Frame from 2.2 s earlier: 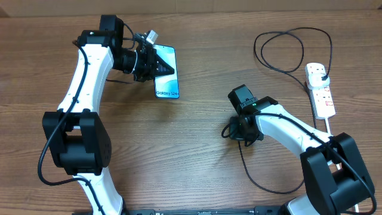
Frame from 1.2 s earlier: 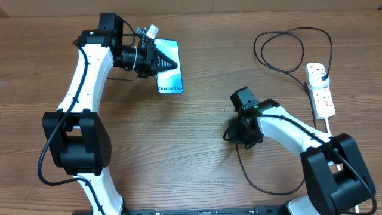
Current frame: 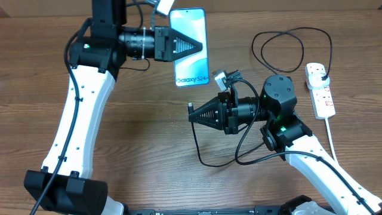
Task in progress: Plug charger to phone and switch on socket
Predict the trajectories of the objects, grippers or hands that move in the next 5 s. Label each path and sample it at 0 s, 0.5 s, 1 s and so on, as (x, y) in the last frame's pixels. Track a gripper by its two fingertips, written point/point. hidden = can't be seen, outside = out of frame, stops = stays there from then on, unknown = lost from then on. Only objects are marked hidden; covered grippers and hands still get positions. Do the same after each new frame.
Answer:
Galaxy phone with blue screen: (189, 47) (191, 50) (191, 51) (191, 52) (190, 54) (189, 55) (189, 55) (189, 55) (189, 55) (189, 55) (190, 59)
robot's left gripper: (201, 45)/(201, 45) (201, 49)/(201, 49) (201, 50)/(201, 50) (201, 51)/(201, 51) (201, 53)/(201, 53) (200, 54)/(200, 54) (199, 53)/(199, 53) (199, 54)/(200, 54) (200, 54)/(200, 54) (200, 54)/(200, 54) (201, 59)/(201, 59)
robot's right gripper: (190, 116)/(190, 116) (190, 113)/(190, 113) (190, 107)/(190, 107) stops

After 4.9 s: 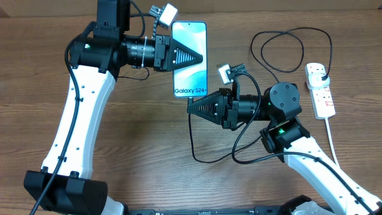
Galaxy phone with blue screen: (190, 59) (192, 60) (197, 65) (199, 70) (203, 72) (205, 74) (208, 84) (210, 95) (204, 101) (199, 101) (198, 103)
black charger cable: (274, 83) (274, 84) (275, 84) (275, 85) (276, 86) (276, 86) (276, 90) (276, 95) stops
robot's left gripper: (201, 59)/(201, 59) (203, 60)/(203, 60) (210, 67)/(210, 67) (209, 71)/(209, 71) (213, 72)/(213, 72) (214, 73)/(217, 74) (194, 66)/(211, 69) (151, 67)/(180, 68) (136, 65)/(167, 66) stops
robot's right gripper: (189, 106)/(189, 106) (191, 105)/(191, 105) (198, 98)/(198, 93) (204, 97)/(203, 94) (203, 100)/(203, 98) (203, 100)/(203, 99) (204, 109)/(204, 109) (207, 113)/(207, 113) (201, 121)/(201, 121) (198, 117)/(198, 117) (196, 119)/(197, 119)

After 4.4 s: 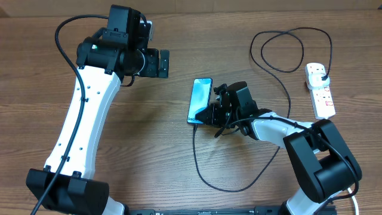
robot's right gripper: (198, 117)/(198, 117) (197, 119)/(197, 119) (195, 118)/(198, 119) (194, 118)/(200, 120) (194, 114)/(204, 118) (194, 114)/(207, 118) (203, 116)/(222, 124) (216, 99)/(245, 105) (270, 84)/(299, 98) (333, 88)/(356, 111) (345, 87)/(364, 112)

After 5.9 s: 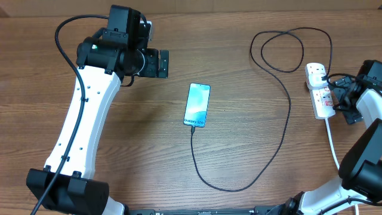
robot's right gripper: (336, 90)/(351, 114) (335, 86)/(348, 111) (333, 88)/(348, 112) (330, 92)/(344, 115) (327, 89)/(342, 112) (325, 90)/(339, 113) (322, 92)/(336, 115) (329, 85)/(347, 108) (328, 86)/(349, 107) (329, 83)/(350, 103) (329, 83)/(350, 103)

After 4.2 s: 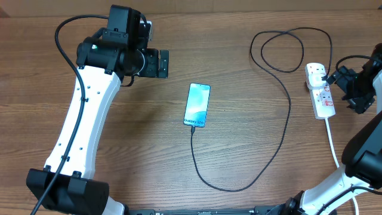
robot's left gripper: (135, 65)/(166, 66) (135, 65)/(166, 66) (135, 65)/(166, 66) (135, 65)/(166, 66) (135, 65)/(166, 66) (135, 65)/(166, 66) (117, 62)/(151, 63) (113, 70)/(147, 72) (129, 49)/(162, 52) (155, 60)/(181, 67) (154, 73)/(179, 82)

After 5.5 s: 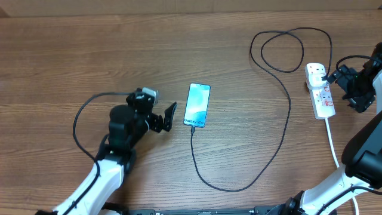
robot's left gripper: (149, 94)/(175, 105) (141, 114)/(167, 123) (135, 123)/(162, 130) (130, 129)/(158, 135) (122, 125)/(153, 131) stops
robot's right gripper: (329, 83)/(350, 103) (329, 83)/(350, 103) (329, 83)/(350, 103) (329, 83)/(350, 103) (329, 83)/(350, 103) (329, 83)/(350, 103) (329, 83)/(350, 103) (329, 83)/(350, 103) (330, 80)/(352, 100) (321, 55)/(348, 73) (281, 50)/(314, 60)

